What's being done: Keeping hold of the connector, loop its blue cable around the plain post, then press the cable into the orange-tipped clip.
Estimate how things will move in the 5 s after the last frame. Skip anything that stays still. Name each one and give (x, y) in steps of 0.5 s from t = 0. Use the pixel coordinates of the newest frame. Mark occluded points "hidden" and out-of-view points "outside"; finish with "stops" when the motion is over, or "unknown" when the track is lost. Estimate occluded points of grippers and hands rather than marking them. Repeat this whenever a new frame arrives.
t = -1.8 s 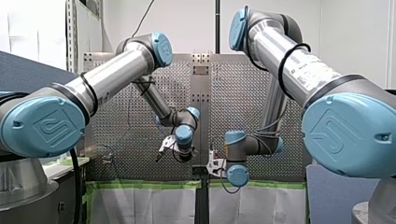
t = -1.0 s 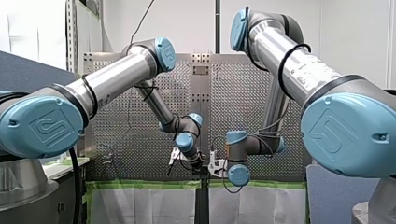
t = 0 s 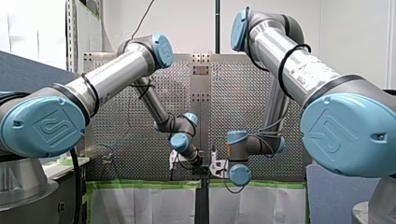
thin blue cable with connector: (168, 164) (169, 163) (170, 162) (170, 162) (171, 160) (171, 159) (172, 158) (173, 158) (175, 157) stops
robot's left gripper: (201, 164) (201, 165) (202, 163) (201, 156) (204, 154) (206, 155) (209, 155) (210, 153) (208, 156) (207, 152) (205, 146)
robot's right gripper: (234, 163) (238, 163) (238, 162) (238, 161) (238, 161) (238, 160) (240, 159) (243, 158) (245, 158) (248, 155) (249, 150)

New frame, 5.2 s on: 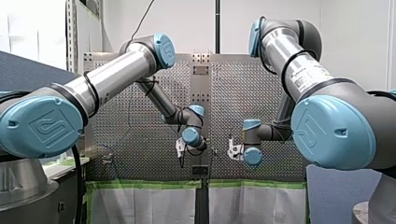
robot's left gripper: (204, 146) (201, 147) (197, 147) (198, 148) (198, 151) (199, 141) (202, 142) (203, 154) (206, 155) (209, 158) (211, 156)
robot's right gripper: (249, 148) (253, 147) (258, 147) (260, 147) (260, 149) stops

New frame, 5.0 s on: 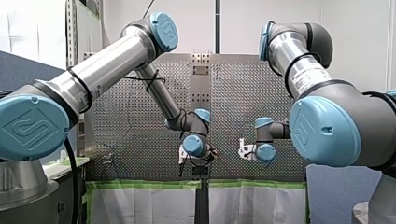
thin blue cable with connector: (184, 153) (184, 153) (184, 153) (184, 153) (184, 151) (184, 149) (184, 147) stops
robot's left gripper: (211, 156) (211, 156) (211, 156) (206, 152) (201, 141) (196, 137) (190, 132) (183, 129) stops
robot's right gripper: (258, 151) (258, 151) (258, 151) (258, 152) (258, 152) (260, 152) (262, 139) (258, 127) stops

